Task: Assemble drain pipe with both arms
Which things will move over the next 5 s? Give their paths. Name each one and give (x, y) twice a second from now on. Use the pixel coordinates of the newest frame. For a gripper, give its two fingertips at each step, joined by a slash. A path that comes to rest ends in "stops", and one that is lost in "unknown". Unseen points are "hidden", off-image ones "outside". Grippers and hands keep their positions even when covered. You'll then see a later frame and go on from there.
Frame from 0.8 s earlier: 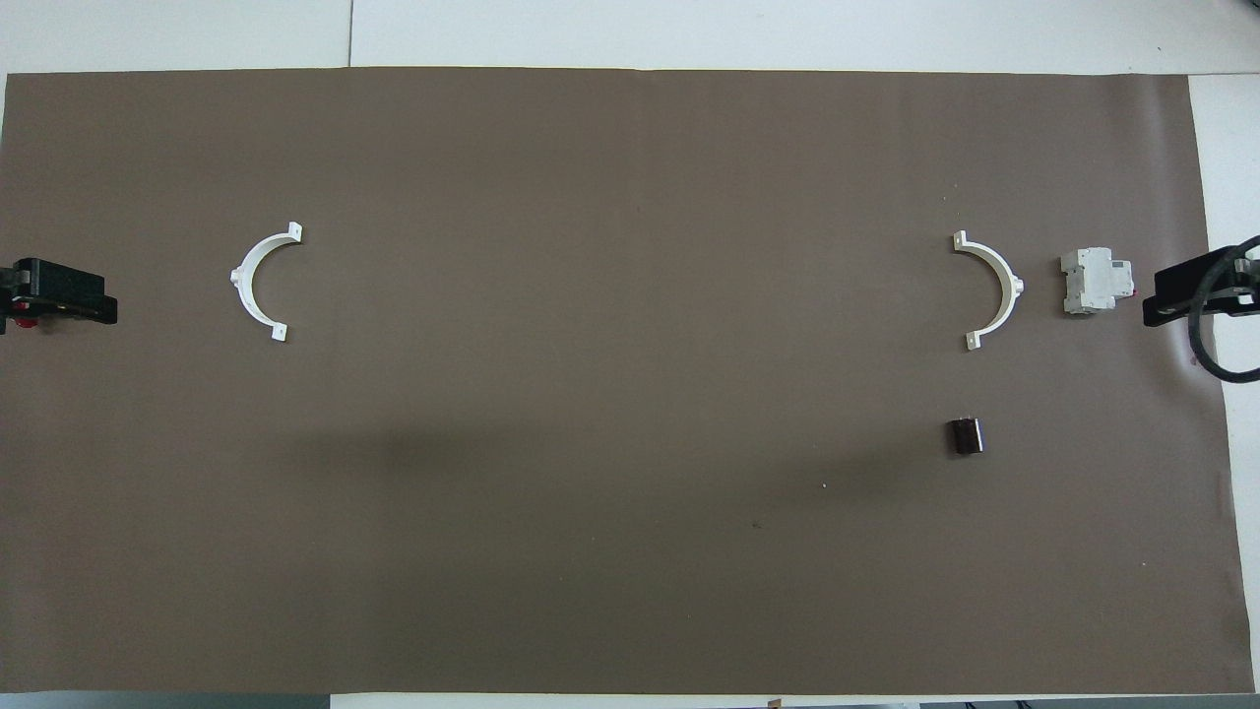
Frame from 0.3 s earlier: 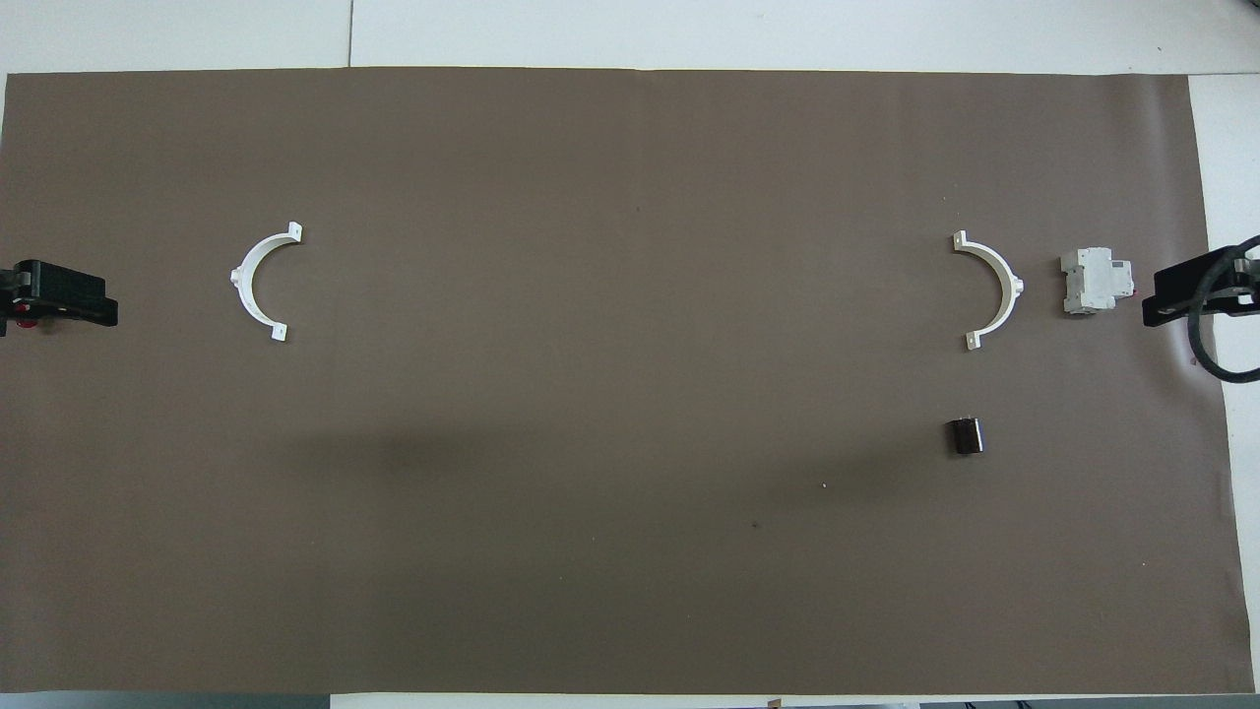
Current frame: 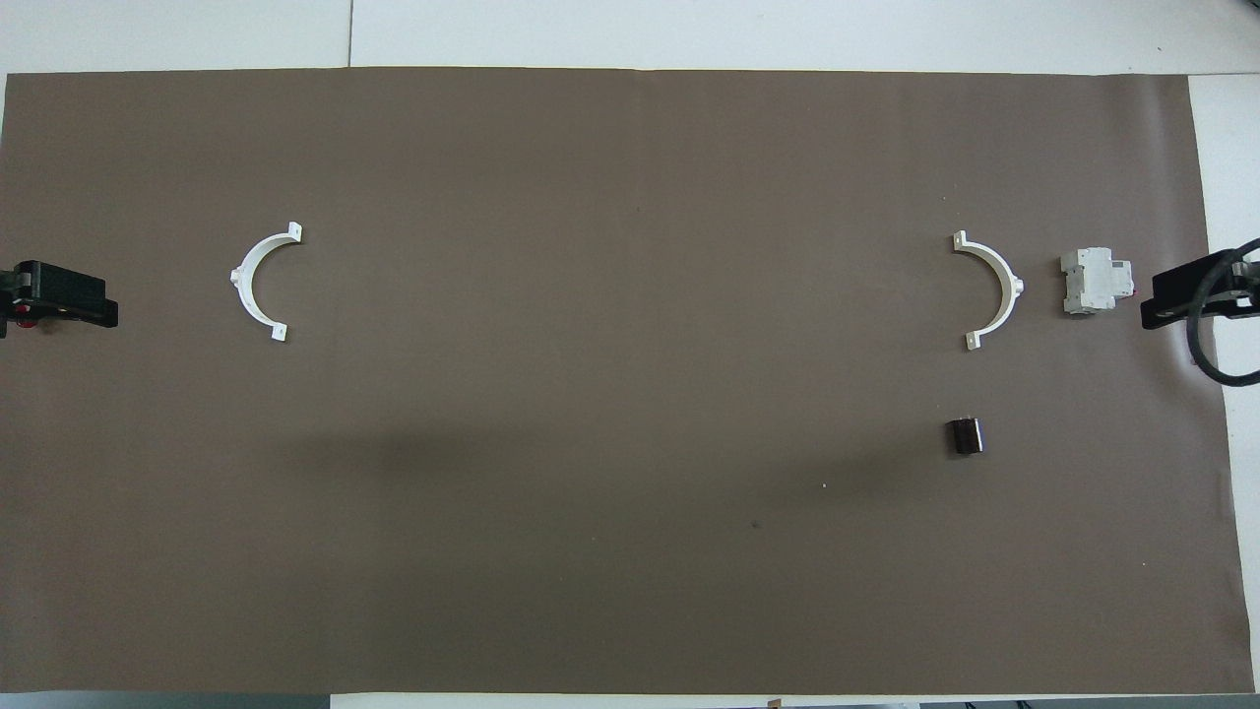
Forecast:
white half-ring pipe clamp: (266, 282) (266, 282) (266, 282) (266, 282) (266, 282) (260, 272) (244, 265) (248, 260) (345, 263) (445, 284) (518, 307)
white half-ring pipe clamp: (988, 289) (988, 289) (988, 289) (988, 289) (988, 289) (985, 293) (917, 271) (822, 260) (638, 303) (634, 316) (632, 324)
robot's left gripper: (102, 315)/outside (116, 299)/(13, 310) (198, 282)/(114, 285) (261, 266)/(191, 266) (262, 272)/(196, 269) (244, 266)/(222, 265) (226, 254)/(211, 253) (206, 251)/(189, 250) (328, 252)/(311, 250) (438, 280)/(422, 278) (507, 300)/(491, 299)
robot's right gripper: (1257, 301)/(1146, 301) (1117, 267)/(1031, 274) (1057, 268)/(990, 278) (1035, 272)/(983, 283) (1031, 276)/(986, 286) (1015, 281)/(1000, 284) (1009, 256)/(994, 259) (760, 280)/(743, 280) (668, 297)/(652, 298) (665, 307)/(651, 310) (669, 310)/(643, 314)

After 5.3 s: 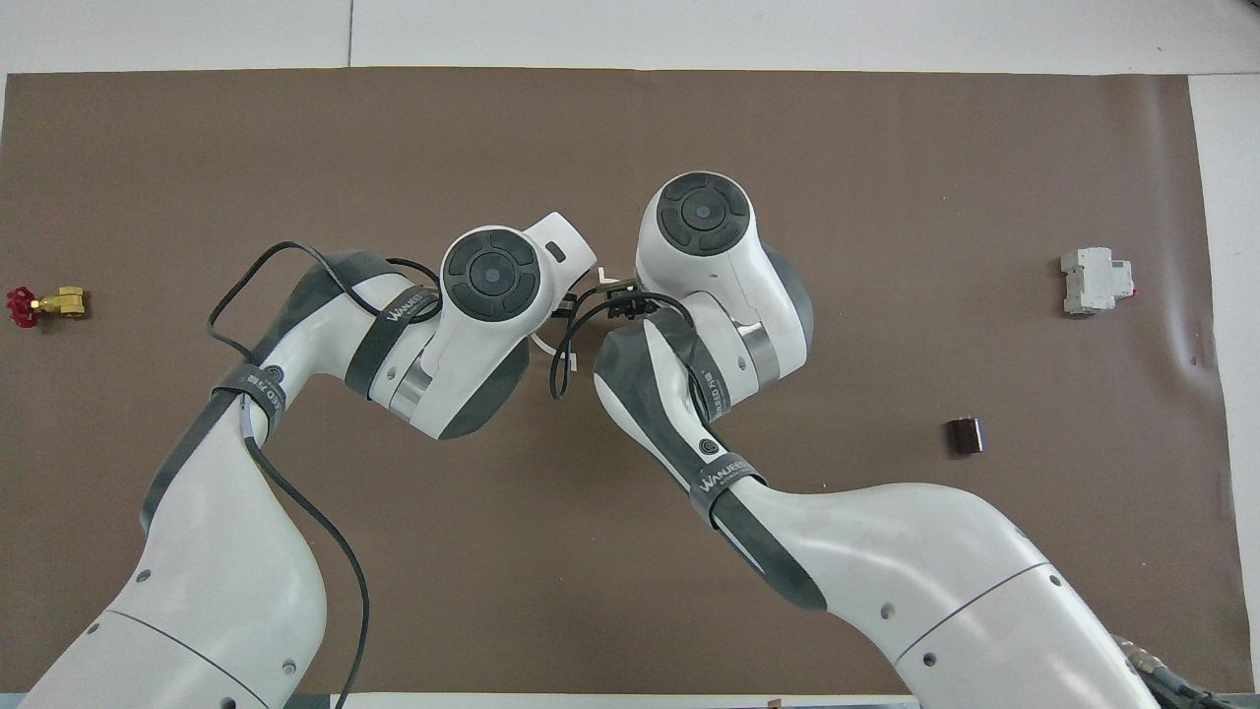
white half-ring pipe clamp: (547, 315) (562, 323) (569, 327) (574, 327) stops
robot's left gripper: (526, 304)/(511, 303) (543, 309)/(528, 308) (552, 317)/(537, 316) (559, 320)/(544, 319) (560, 321)/(545, 320) (562, 322)/(547, 322) (563, 322)/(547, 321) (583, 320)/(529, 320) (499, 299)/(423, 308) (355, 283)/(273, 297) (151, 308)/(61, 326)
robot's right gripper: (697, 297)/(636, 306) (826, 272)/(744, 279) (1078, 301)/(974, 295) (1185, 337)/(1070, 334) (1217, 334)/(1100, 328) (1241, 334)/(1121, 326) stops

